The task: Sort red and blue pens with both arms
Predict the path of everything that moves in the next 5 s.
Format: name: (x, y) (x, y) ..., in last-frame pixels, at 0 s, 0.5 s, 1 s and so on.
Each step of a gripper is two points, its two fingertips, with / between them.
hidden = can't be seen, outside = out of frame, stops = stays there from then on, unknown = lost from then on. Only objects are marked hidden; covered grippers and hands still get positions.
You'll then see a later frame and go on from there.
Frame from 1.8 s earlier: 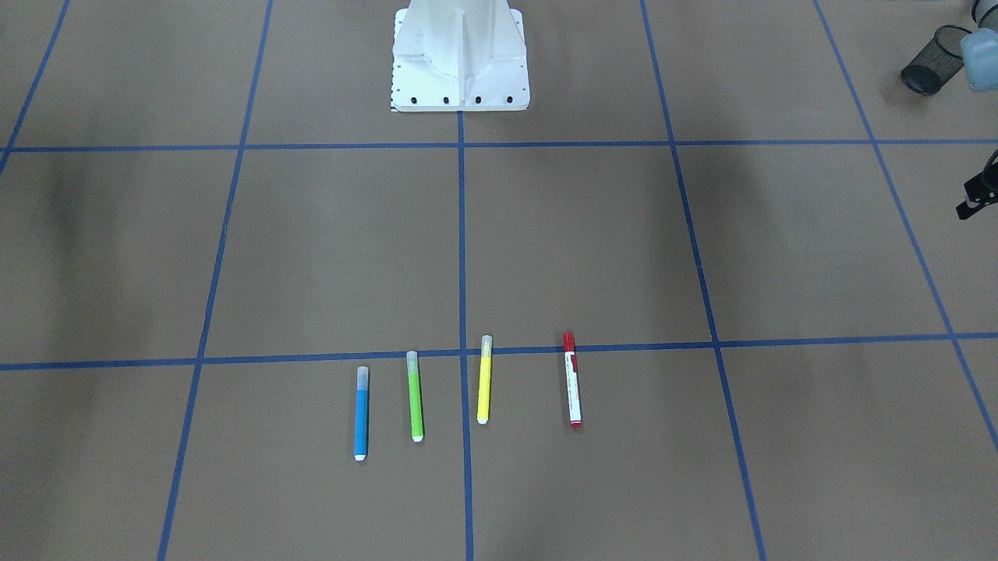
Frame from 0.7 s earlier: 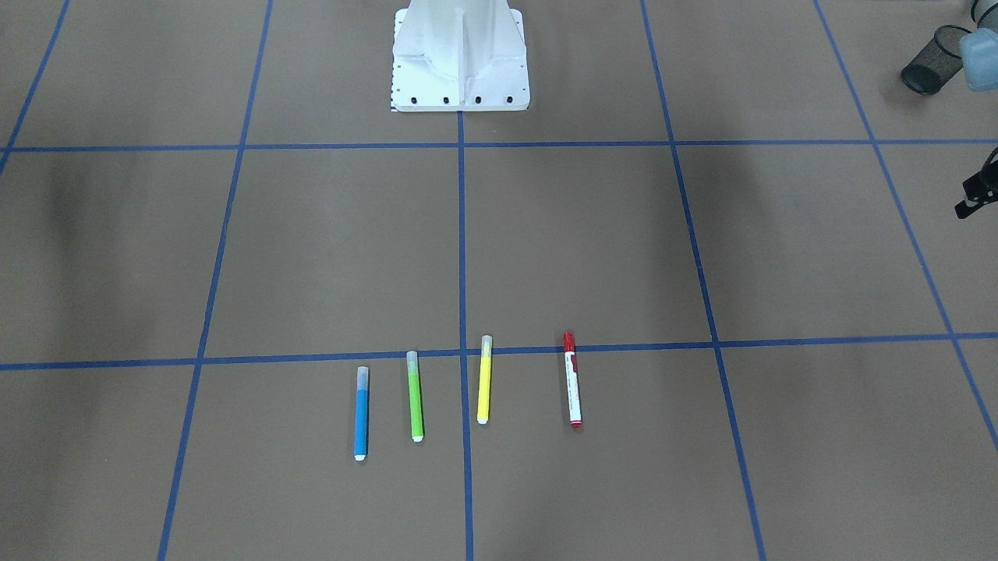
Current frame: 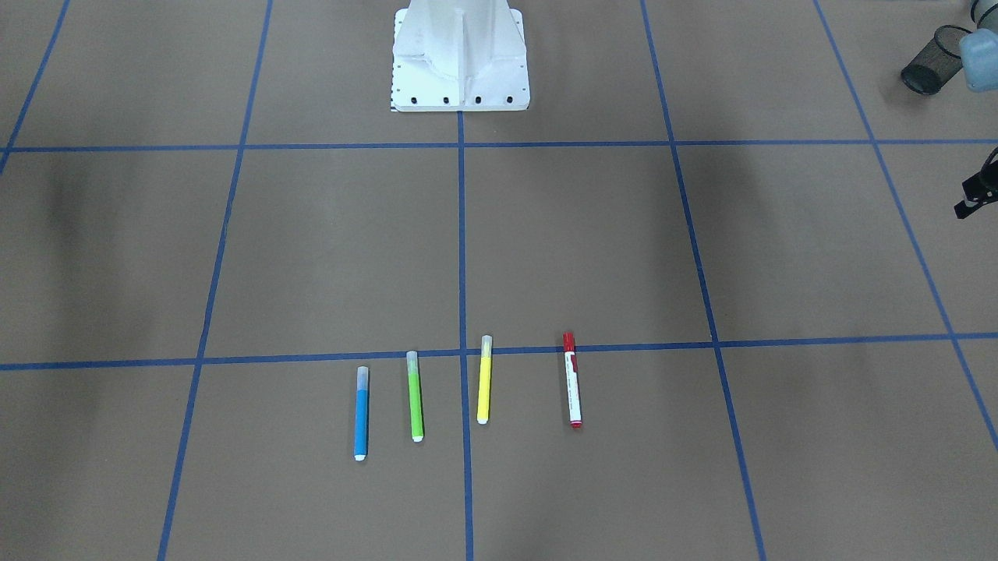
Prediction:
robot's left gripper: outside/(957, 218) outside/(957, 219) outside/(957, 220) outside/(958, 228) (993, 255)/(936, 251) (880, 296)/(823, 292) (745, 325)/(687, 318) (668, 356)/(609, 349) (615, 371)/(559, 367) (594, 383)/(552, 379) (593, 392)/(560, 389)
robot's right gripper: outside outside (73, 262)/(3, 275) (147, 280)/(79, 292) (166, 291)/(98, 302) (167, 292)/(98, 303) (166, 292)/(98, 303) (172, 293)/(104, 304) (191, 307)/(123, 319) (207, 306)/(141, 317) (212, 306)/(146, 316)

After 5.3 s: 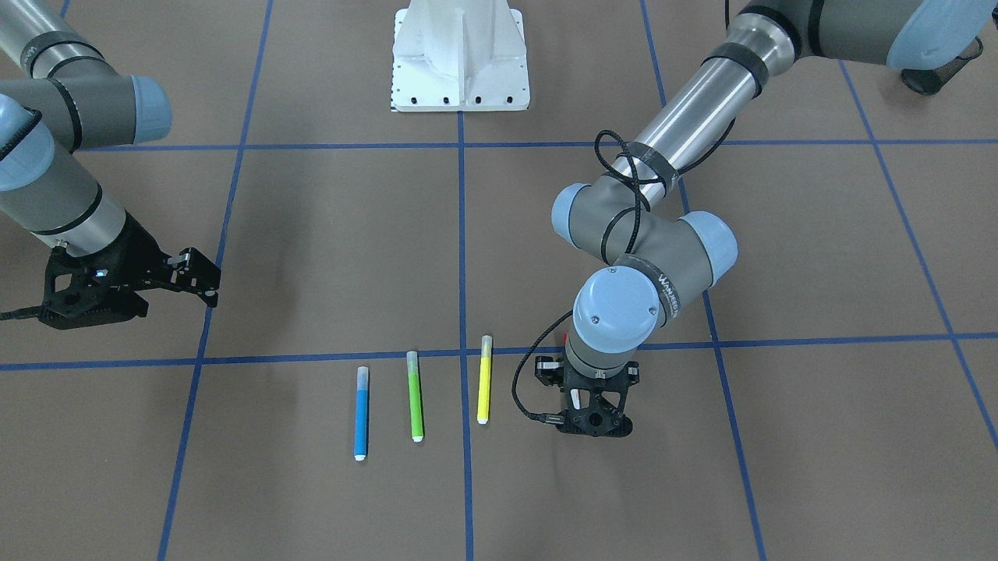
red and white marker pen: (572, 379) hidden hidden hidden (600, 373) (729, 302) (826, 260) (922, 219) hidden hidden hidden
robot's left gripper: (591, 391)/(559, 389) (585, 388)/(556, 385) (581, 386)/(557, 383) (576, 388)/(566, 387) (609, 379)/(599, 378) (716, 317)/(705, 316) (835, 257)/(825, 257) (937, 218)/(928, 218) outside outside outside
robot's right gripper: (212, 306)/(146, 316) (211, 306)/(145, 316) (211, 308)/(146, 317) (220, 317)/(155, 327) (249, 335)/(184, 343) (263, 342)/(198, 349) (271, 348)/(205, 355) (283, 366)/(216, 372) (303, 376)/(236, 380) (326, 384)/(261, 385) (341, 399)/(279, 399)

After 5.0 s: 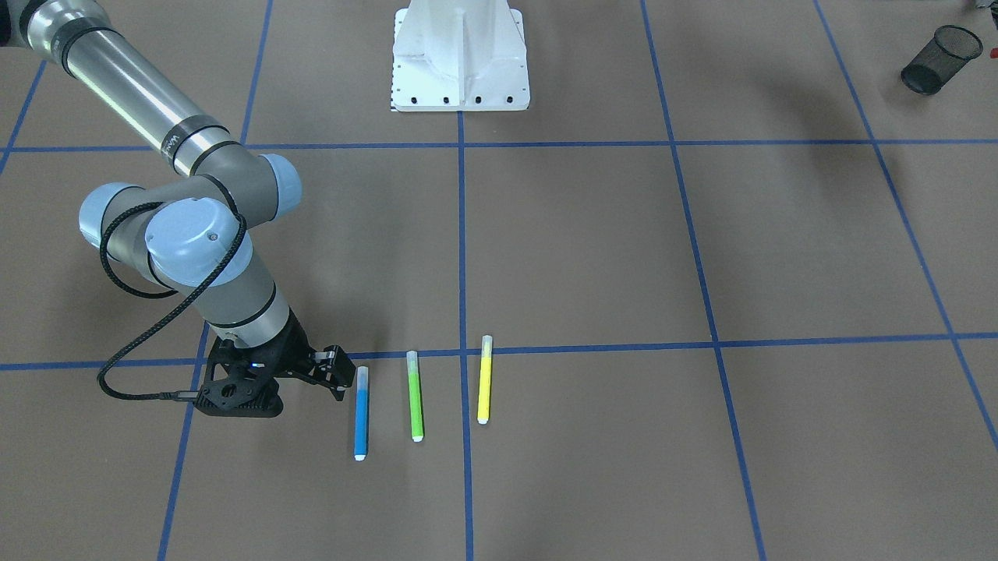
robot's left gripper: outside outside outside/(995, 51) (991, 56)/(986, 55) (989, 57)/(984, 56) (993, 58)/(988, 57) outside outside outside outside outside
robot's right gripper: (342, 399)/(279, 399) (345, 400)/(282, 400) (346, 400)/(283, 400) (352, 398)/(290, 397) (354, 397)/(292, 396) (358, 397)/(297, 395) (365, 394)/(304, 392) (376, 392)/(316, 388) (385, 388)/(326, 384) stops

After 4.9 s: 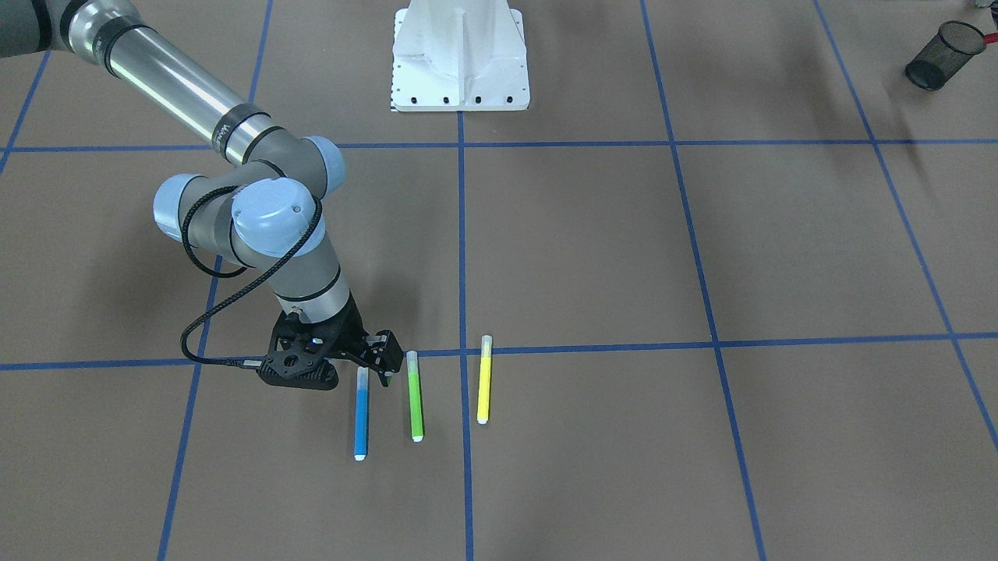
red and white marker pen: hidden hidden (990, 36) (979, 42) (965, 50) (956, 54) stops
robot's left gripper: outside outside outside/(996, 45) (987, 44)/(982, 46) (990, 37)/(969, 45) outside/(987, 36) outside outside outside outside outside
robot's right gripper: (388, 385)/(329, 381) (389, 384)/(330, 380) (390, 383)/(331, 379) (393, 383)/(334, 379) (394, 383)/(335, 378) (393, 383)/(335, 378) (393, 383)/(334, 378) (396, 392)/(338, 385) (385, 418)/(329, 406) (389, 437)/(337, 424) (385, 436)/(346, 428)

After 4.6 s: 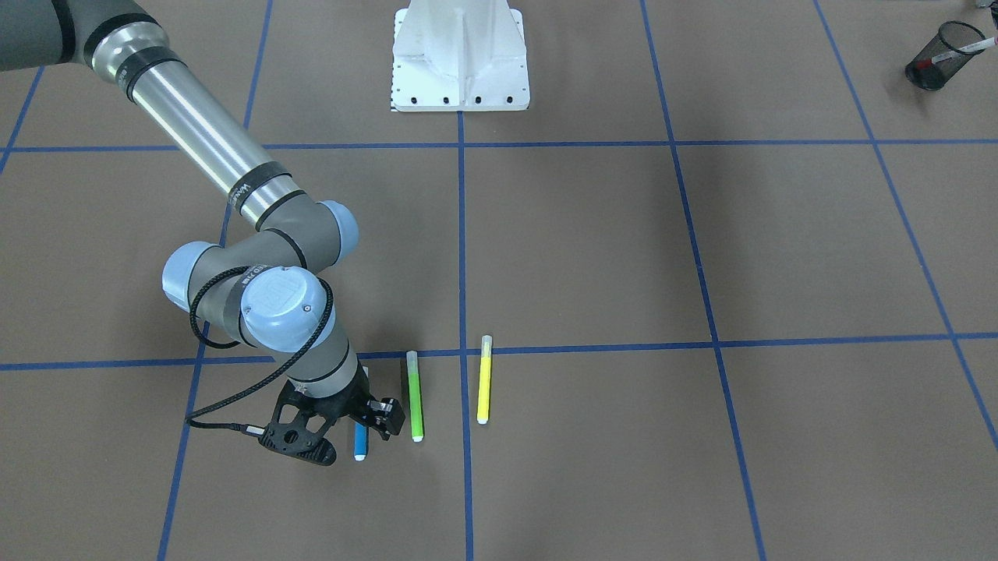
blue pen: (362, 413) (362, 413) (362, 413) (362, 413) (332, 401) (291, 385) (249, 369) (118, 278) hidden hidden hidden
robot's right gripper: (390, 438)/(339, 426) (380, 435)/(349, 429) (375, 434)/(350, 429) (375, 431)/(353, 429) (372, 428)/(361, 428) (354, 419)/(343, 420) (259, 384)/(247, 385) (125, 301)/(114, 302) outside outside outside

